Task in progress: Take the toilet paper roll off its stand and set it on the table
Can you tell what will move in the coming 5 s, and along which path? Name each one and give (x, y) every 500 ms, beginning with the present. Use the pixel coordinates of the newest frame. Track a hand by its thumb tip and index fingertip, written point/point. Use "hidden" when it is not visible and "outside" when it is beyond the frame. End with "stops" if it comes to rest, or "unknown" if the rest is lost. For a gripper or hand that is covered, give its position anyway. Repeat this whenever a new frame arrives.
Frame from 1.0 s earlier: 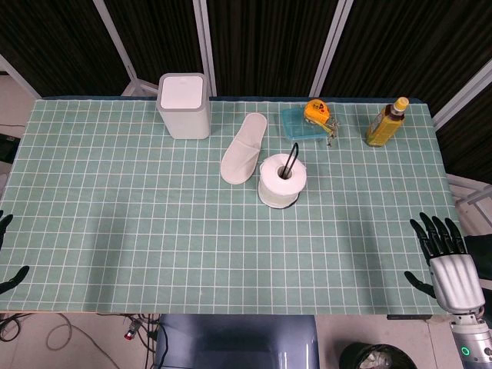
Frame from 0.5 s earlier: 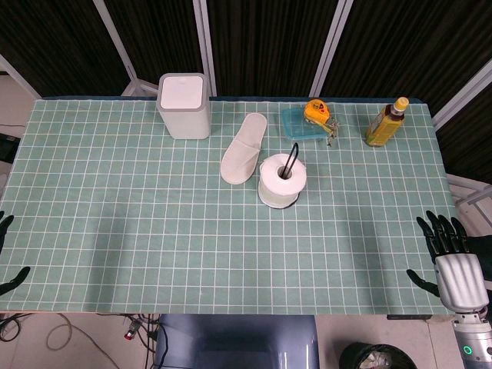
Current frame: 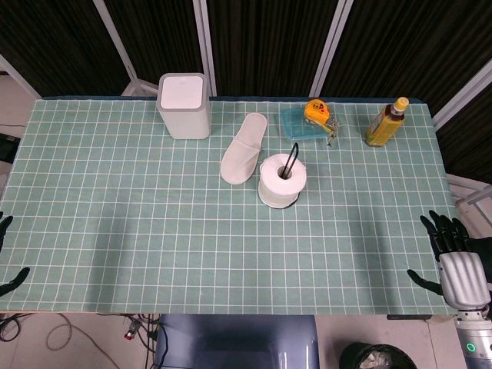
white toilet paper roll: (281, 181) (281, 181) (281, 181) (281, 181) (281, 181) (280, 180) (278, 178) (276, 175) (279, 150) (335, 103) (363, 141)
black wire roll stand: (281, 181) (281, 181) (281, 181) (281, 181) (281, 181) (280, 180) (277, 178) (274, 179) (265, 177) stops
left robot hand: (28, 269)/(12, 218) (29, 269)/(12, 218) (29, 268)/(11, 217) (25, 268)/(7, 216) (21, 268)/(2, 216) (17, 268)/(0, 216) (15, 268)/(0, 216) stops
right robot hand: (408, 271)/(421, 217) (372, 248)/(391, 193) (330, 219)/(349, 170) (303, 209)/(322, 164) (283, 204)/(304, 163) (273, 201)/(291, 164) (271, 195)/(288, 165) (269, 192)/(286, 161) (272, 173)/(294, 134) (321, 136)/(355, 84) (353, 172)/(378, 118)

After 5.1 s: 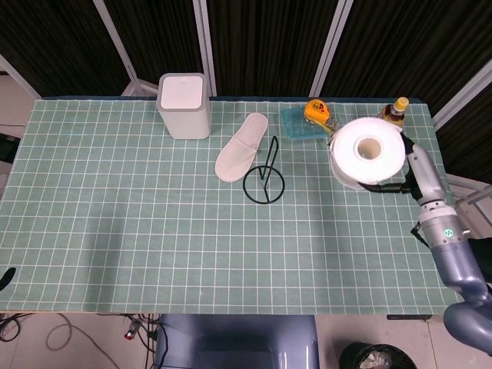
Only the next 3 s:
white toilet paper roll: (367, 153) (328, 223) (292, 238) (275, 236) (269, 236) stops
right robot hand: (359, 183)/(381, 128) (326, 250)/(338, 200) (292, 262)/(301, 215) (275, 260)/(282, 211) (293, 254)/(303, 197) (351, 236)/(372, 169) (397, 271)/(399, 219)

